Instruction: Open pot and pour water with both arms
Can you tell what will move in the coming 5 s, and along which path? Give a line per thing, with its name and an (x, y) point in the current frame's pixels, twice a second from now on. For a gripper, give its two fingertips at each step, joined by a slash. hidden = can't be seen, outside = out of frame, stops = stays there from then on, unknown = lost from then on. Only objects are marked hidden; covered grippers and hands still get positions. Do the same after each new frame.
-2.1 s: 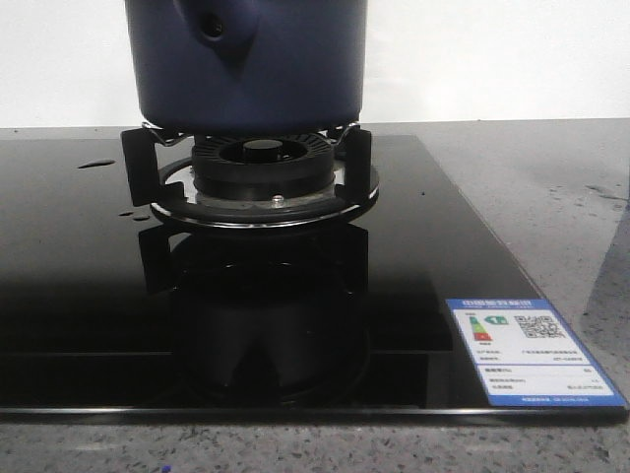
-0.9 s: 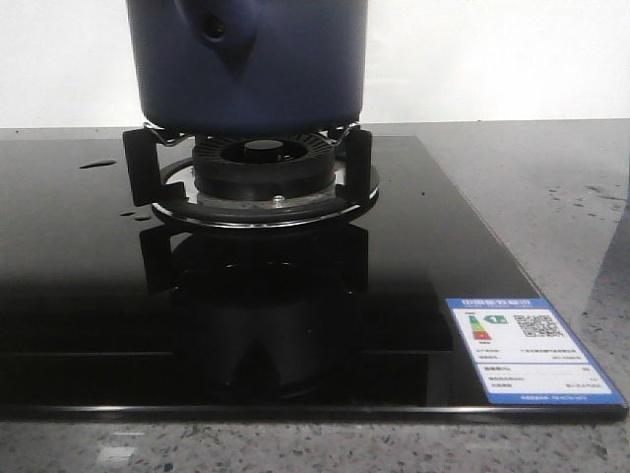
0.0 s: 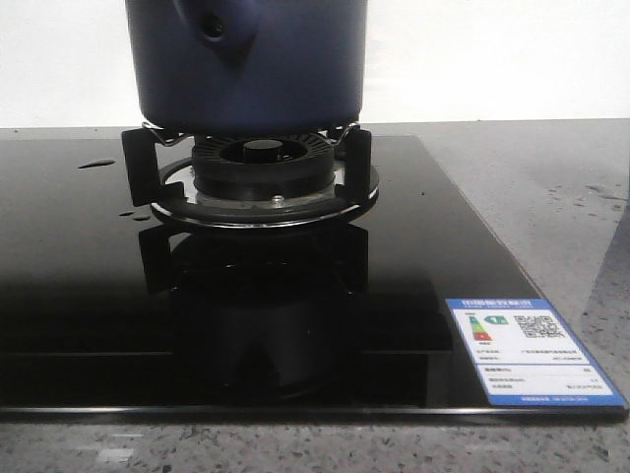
light blue cup: (628, 182) (628, 182) (628, 174) (628, 166) (619, 130) (603, 75) (586, 21) hidden hidden hidden hidden

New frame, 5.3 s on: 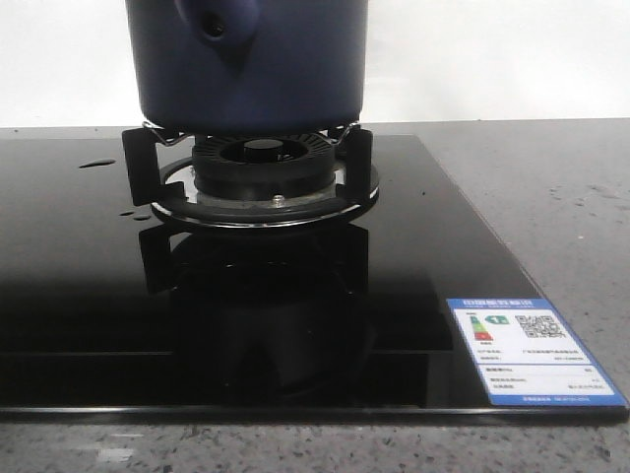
light blue cup: hidden hidden hidden hidden hidden hidden hidden hidden hidden (622, 111) (627, 126)
right gripper: outside outside outside outside outside outside outside outside outside (614, 102)/(628, 95) (625, 110)/(628, 102)

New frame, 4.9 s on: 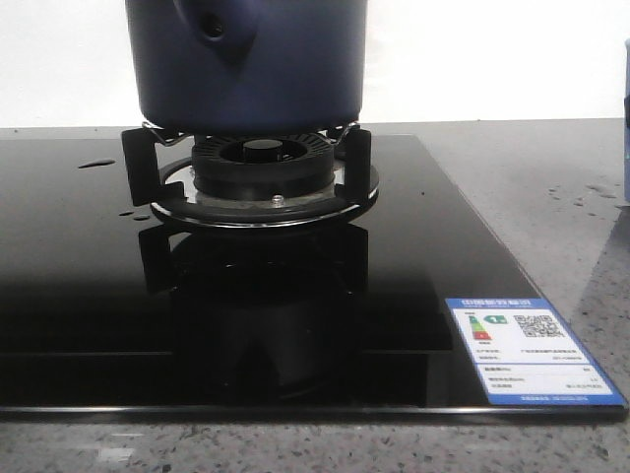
light blue cup: (628, 123) (625, 136) hidden hidden hidden hidden (618, 127) (620, 134) stops
right gripper: (625, 110)/(628, 102) outside outside outside outside outside (614, 61)/(628, 55) (617, 45)/(628, 41) outside outside outside

